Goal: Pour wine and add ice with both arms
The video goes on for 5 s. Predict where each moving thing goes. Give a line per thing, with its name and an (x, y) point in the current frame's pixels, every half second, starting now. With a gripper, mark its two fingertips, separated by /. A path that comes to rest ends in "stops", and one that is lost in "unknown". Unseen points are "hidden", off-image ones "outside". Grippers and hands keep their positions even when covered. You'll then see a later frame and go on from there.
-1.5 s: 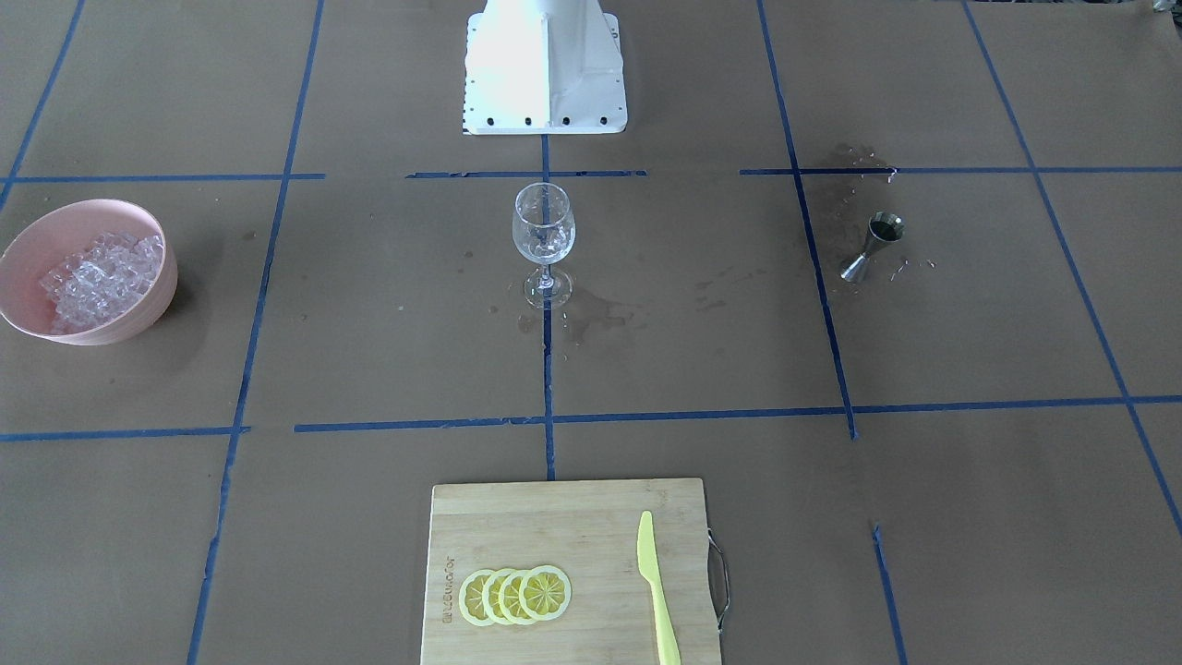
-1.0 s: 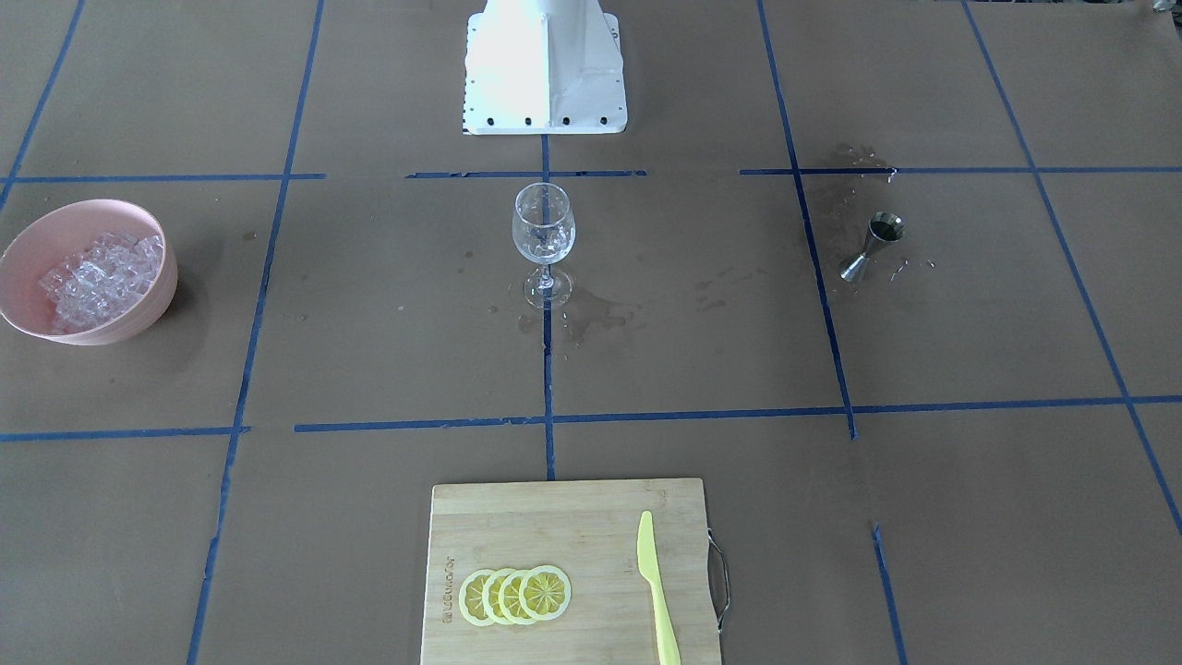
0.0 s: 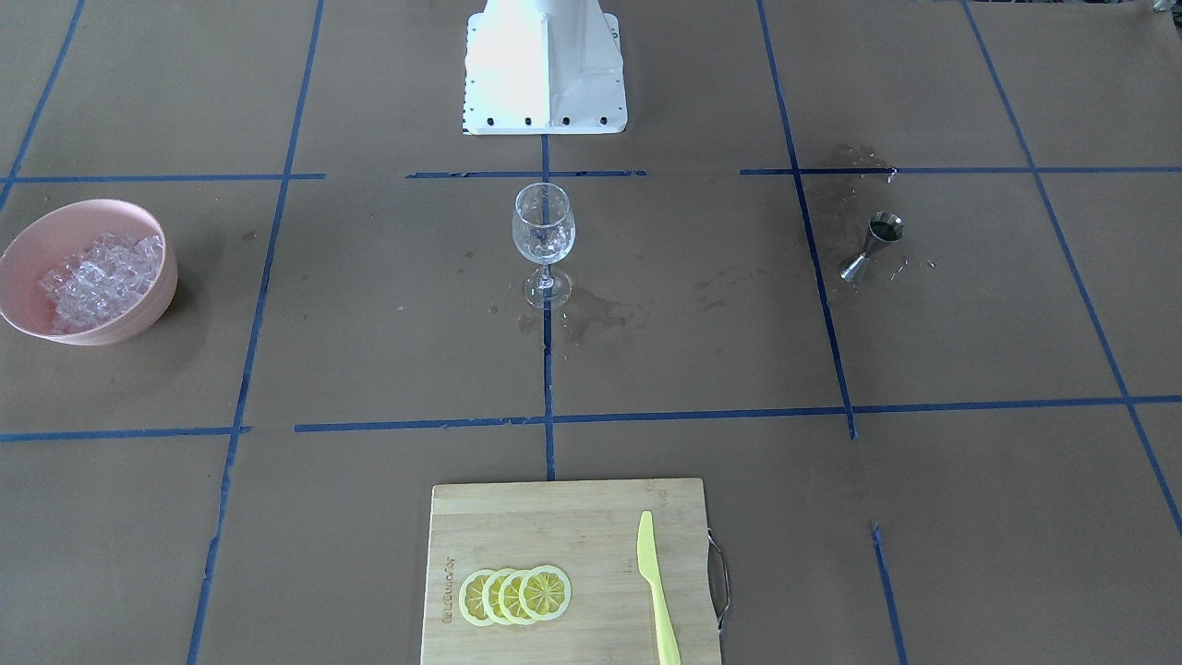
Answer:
robot's left gripper: outside outside (1173, 282)/(1098, 257) (1046, 259)/(982, 234) (959, 227)/(899, 205) (924, 210)/(867, 192) (904, 216)/(849, 205) (905, 246)/(848, 240) (904, 257)/(849, 253) (888, 266)/(856, 265) (884, 264)/(856, 263)

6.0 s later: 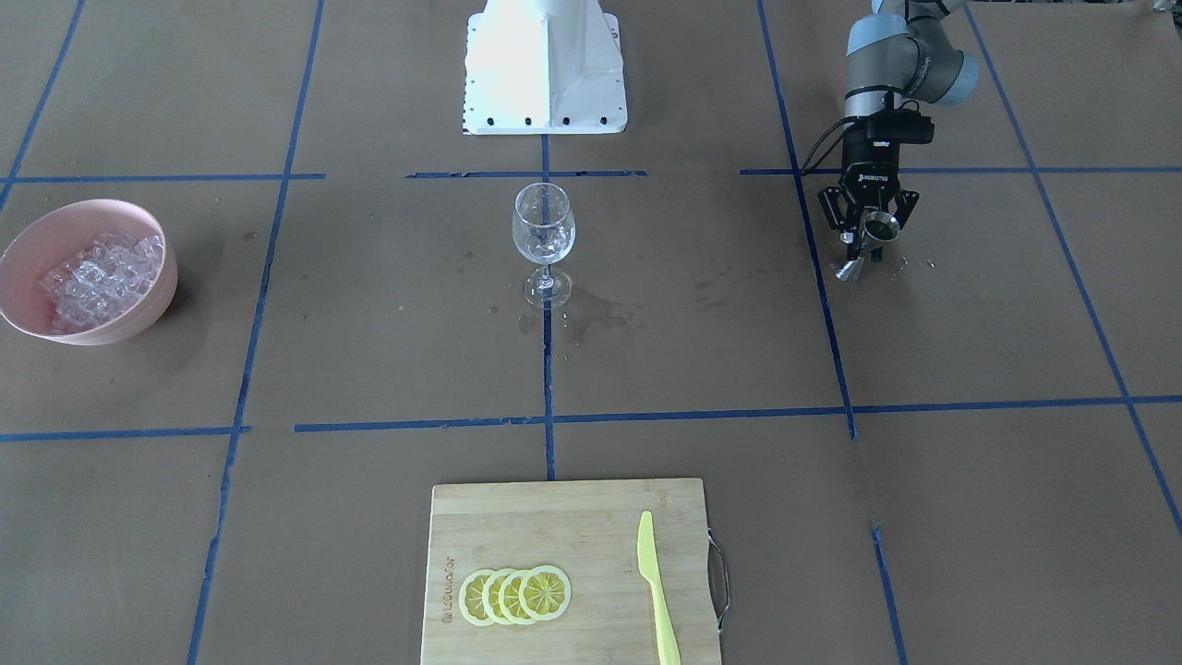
steel jigger: (868, 244) (870, 244) (871, 244) (834, 228) (788, 209) (742, 201) (696, 201) (650, 201) (623, 206) (598, 210) (594, 213)
robot's left gripper: (879, 262)/(854, 261) (879, 263)/(856, 263) (872, 263)/(856, 262) (853, 252)/(839, 250) (789, 233)/(774, 230) (724, 214)/(708, 210) (694, 222)/(677, 220) (660, 228)/(643, 228) (627, 229)/(614, 228) (608, 231)/(597, 232) (600, 233)/(592, 234)

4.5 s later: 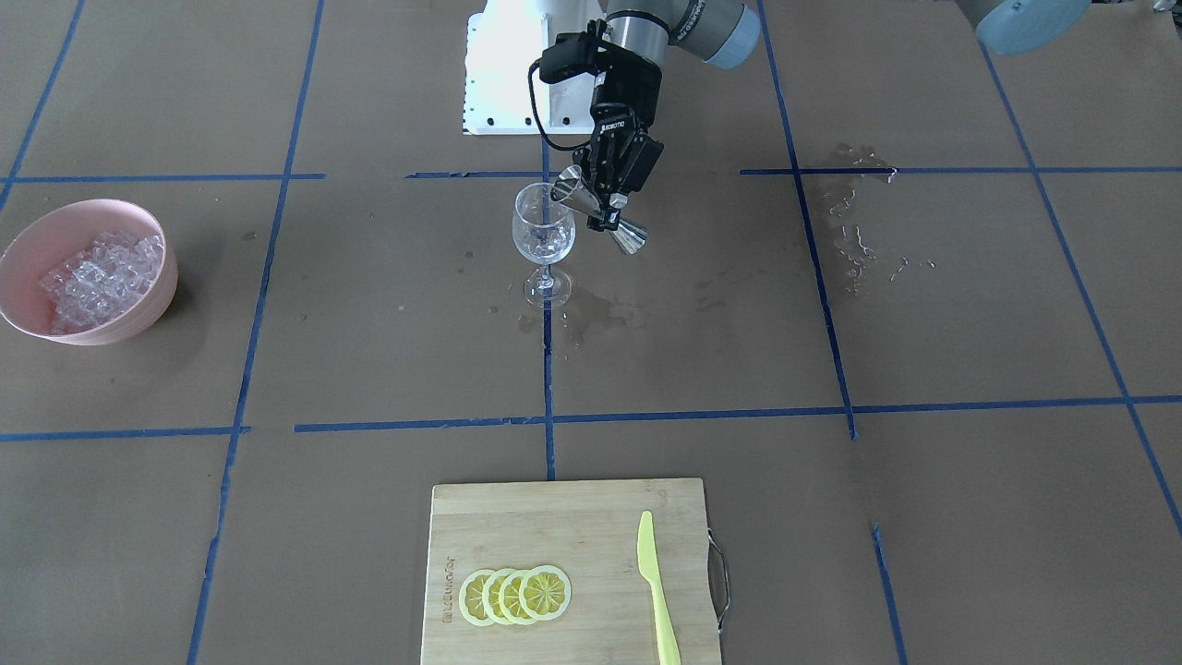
steel jigger: (597, 211) (594, 213) (591, 216) (590, 215) (590, 214) (592, 213) (639, 214) (686, 216) (735, 219) (833, 236) (855, 243)
robot's left gripper: (608, 231)/(597, 232) (600, 233)/(592, 234) (600, 235)/(595, 237) (597, 234)/(595, 237) (598, 235)/(600, 238) (595, 232)/(599, 234) (605, 224)/(602, 227) (652, 232)/(640, 233) (747, 244)/(731, 242) (834, 259)/(818, 257) (873, 268)/(858, 266)

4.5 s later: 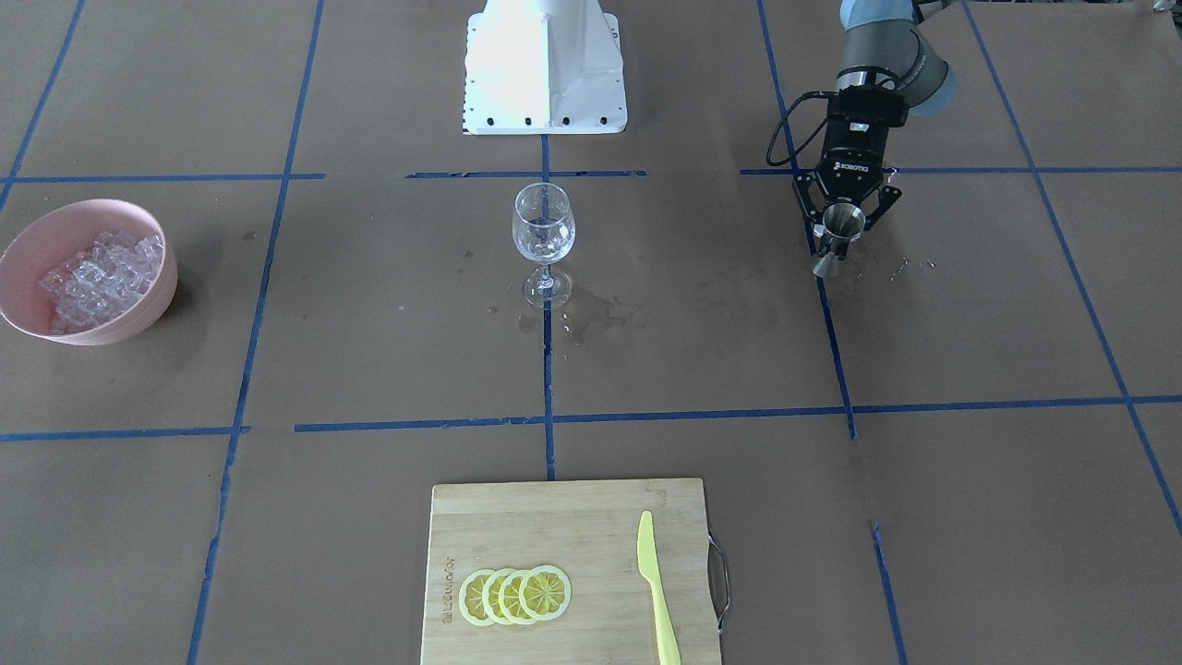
steel jigger: (837, 236) (856, 243) (873, 249) (868, 247) (862, 244) stops
robot's left gripper: (837, 260)/(821, 257) (874, 269)/(859, 267) (869, 271)/(855, 268) (855, 266)/(841, 264) (853, 266)/(840, 263) (857, 266)/(838, 262) (868, 264)/(830, 257) (872, 248)/(813, 232) (901, 223)/(844, 202) (982, 225)/(923, 201) (1067, 234)/(1001, 212)
robot's right gripper: outside outside outside outside outside outside outside outside outside (43, 290)/outside (86, 281)/(20, 281)

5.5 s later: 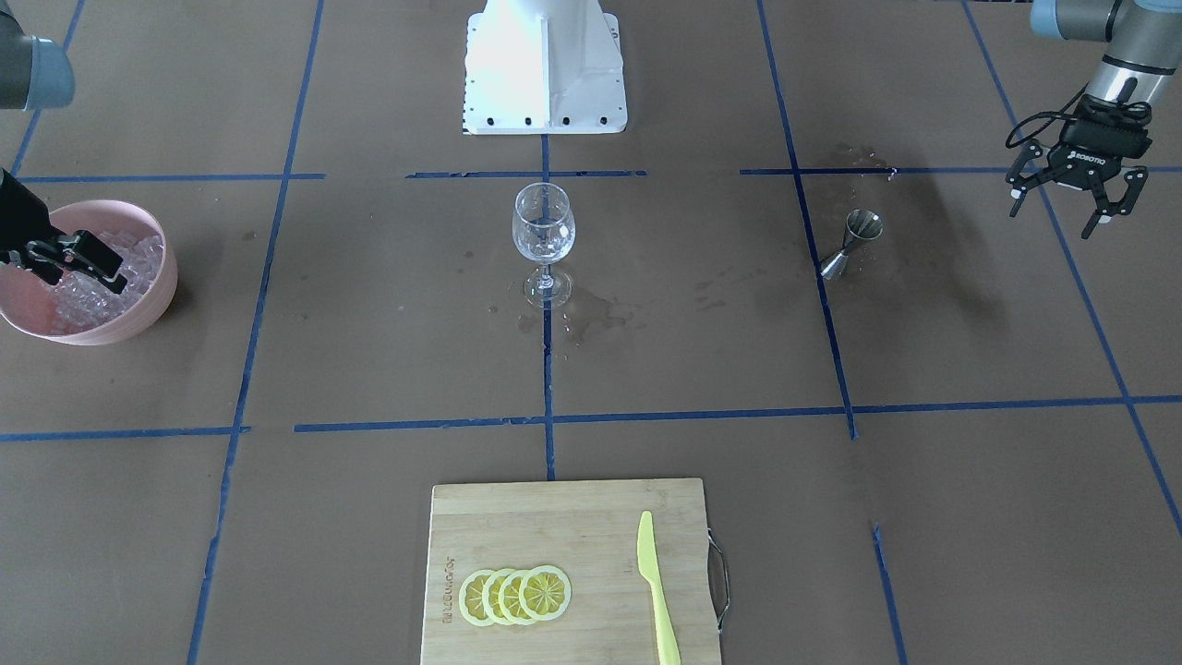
clear ice cube: (92, 275) (92, 275) (92, 275) (160, 269) (286, 258) (406, 246) (458, 226) (510, 206) (544, 207) (543, 240) (543, 240)
robot's right gripper: (120, 290)/(60, 282) (117, 284)/(61, 275) (104, 280)/(80, 276) (118, 270)/(102, 268) (214, 280)/(199, 279) (431, 252)/(415, 249) (555, 225)/(539, 221) (562, 207)/(546, 204) (560, 191)/(543, 188) (564, 192)/(515, 184) (420, 226)/(362, 210)

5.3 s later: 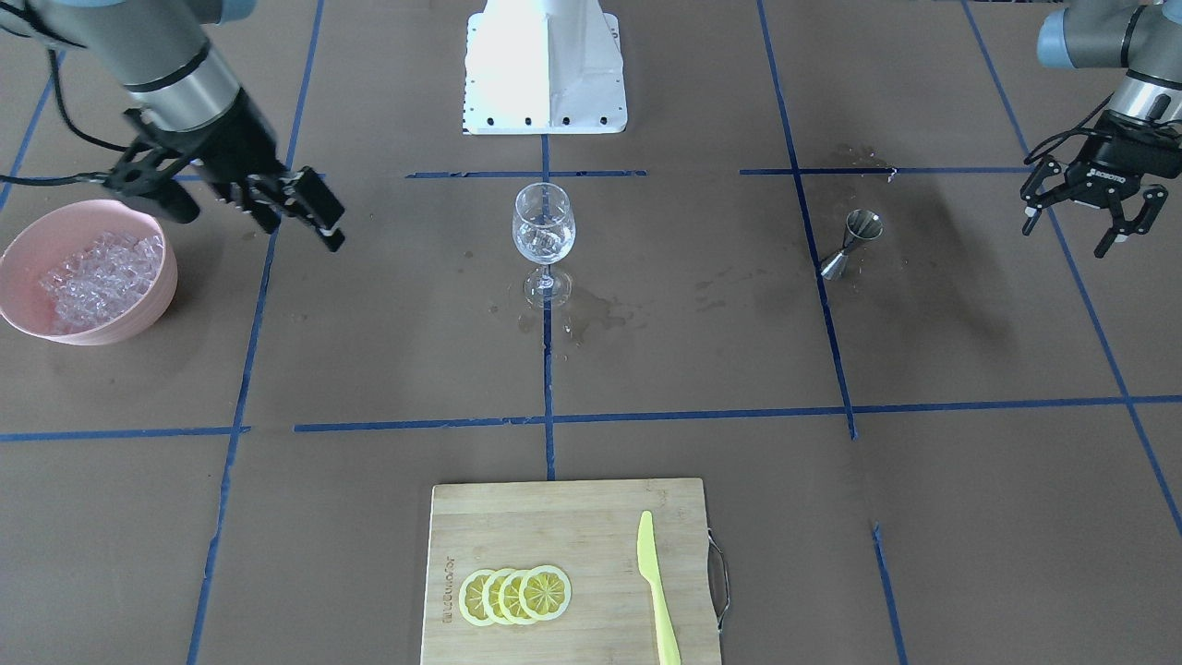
robot's left gripper: (1126, 271)/(1054, 250) outside/(1170, 286) outside outside outside outside outside outside outside outside outside
robot's right gripper: (266, 262)/(203, 248) (28, 314)/outside outside outside outside outside outside outside stops

